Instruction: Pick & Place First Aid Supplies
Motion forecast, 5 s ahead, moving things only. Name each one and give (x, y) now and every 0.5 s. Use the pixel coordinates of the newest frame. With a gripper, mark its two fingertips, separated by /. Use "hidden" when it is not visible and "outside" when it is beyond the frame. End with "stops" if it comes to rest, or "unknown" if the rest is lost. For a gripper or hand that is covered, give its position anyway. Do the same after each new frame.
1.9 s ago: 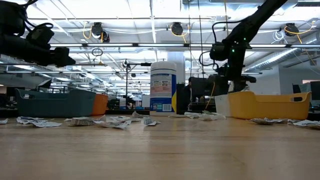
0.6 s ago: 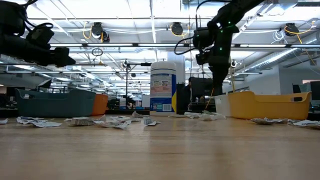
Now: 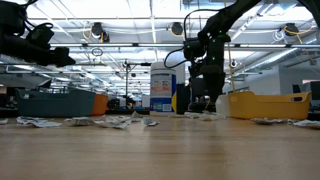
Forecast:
white first aid packet: (213, 114) (213, 114) (212, 114) (211, 114) (211, 114) (211, 115) (211, 116) (211, 98) (214, 86) (225, 85) hidden
robot's right gripper: (214, 100)/(215, 100) (213, 111)/(214, 110) (213, 110)/(213, 110) (217, 104)/(217, 104) (216, 102)/(217, 102) (214, 111)/(216, 111) (216, 113)/(216, 113) (213, 94)/(213, 94) (213, 84)/(213, 84) (228, 78)/(228, 78) (239, 93)/(239, 93)

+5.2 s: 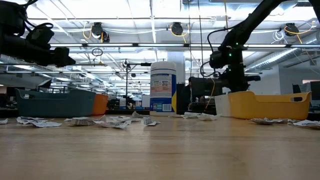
white first aid packet: (194, 114) (194, 114) (194, 114) (194, 114) (194, 114) (194, 114) (194, 114) (194, 114) (194, 109) (197, 95) (214, 85)
robot's right gripper: (239, 95)/(240, 95) (233, 93)/(242, 90) (232, 85)/(241, 84) (217, 78)/(224, 77) (204, 78)/(209, 77) (202, 94)/(204, 93) (199, 110)/(201, 107) (201, 110)/(201, 110) (201, 106)/(201, 106) (197, 88)/(197, 88) (216, 75)/(216, 75)

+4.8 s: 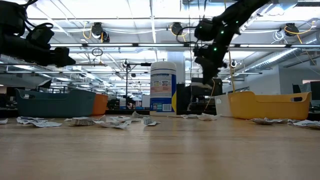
white first aid packet: (202, 85) (232, 83) hidden hidden hidden hidden hidden hidden hidden hidden hidden
white first aid packet: (178, 116) (178, 116) (178, 116) (178, 116) (178, 116) (178, 116) (178, 116) (178, 116) (178, 116) (179, 108) (185, 93)
robot's right gripper: (205, 80)/(205, 80) (235, 75)/(235, 75) (246, 90)/(246, 90) (238, 93)/(243, 92) (224, 89)/(232, 88) (208, 81)/(211, 84) (192, 81)/(192, 82) (184, 107)/(185, 106) (182, 115)/(184, 113) (182, 115)/(182, 115) (185, 89)/(185, 89)

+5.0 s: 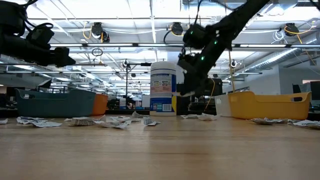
white first aid packet: (183, 93) (205, 92) (227, 90) (242, 89) hidden hidden hidden hidden hidden hidden hidden
robot's right gripper: (184, 91)/(184, 91) (207, 71)/(207, 71) (231, 75)/(231, 75) (245, 88)/(245, 88) (245, 98)/(246, 98) (239, 97)/(247, 95) (220, 84)/(226, 83) (218, 82)/(221, 82) (214, 82)/(213, 83) (205, 100)/(202, 98) (195, 117)/(193, 114)

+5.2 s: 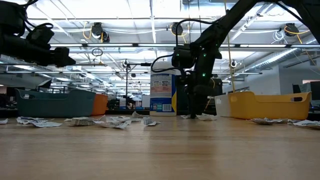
white first aid packet: (193, 116) (194, 110) (206, 91) (224, 84) (234, 93) hidden hidden hidden hidden hidden hidden
robot's right gripper: (196, 117)/(194, 115) (195, 108)/(195, 108) (208, 87)/(208, 87) (225, 76)/(225, 76) (235, 92)/(235, 92) (236, 98)/(241, 96) (229, 97)/(238, 94) (227, 96)/(235, 93) (225, 95)/(233, 92) (224, 95)/(232, 91) (232, 79)/(238, 75)

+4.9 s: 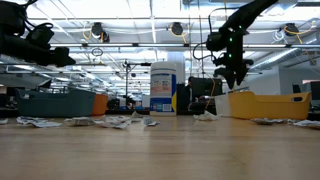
white first aid packet: (207, 117) (207, 117) (207, 117) (207, 117) (207, 117) (209, 117) (216, 116) (215, 98) (216, 84) (223, 82) (232, 87)
robot's right gripper: (231, 82)/(237, 78) (231, 76)/(233, 75) (227, 72)/(220, 71) (217, 76)/(207, 75) (226, 109)/(213, 106) (228, 119)/(216, 116) (223, 120)/(222, 120) (220, 101)/(219, 101) (219, 84)/(219, 84) (226, 81)/(226, 81) (238, 81)/(238, 81)

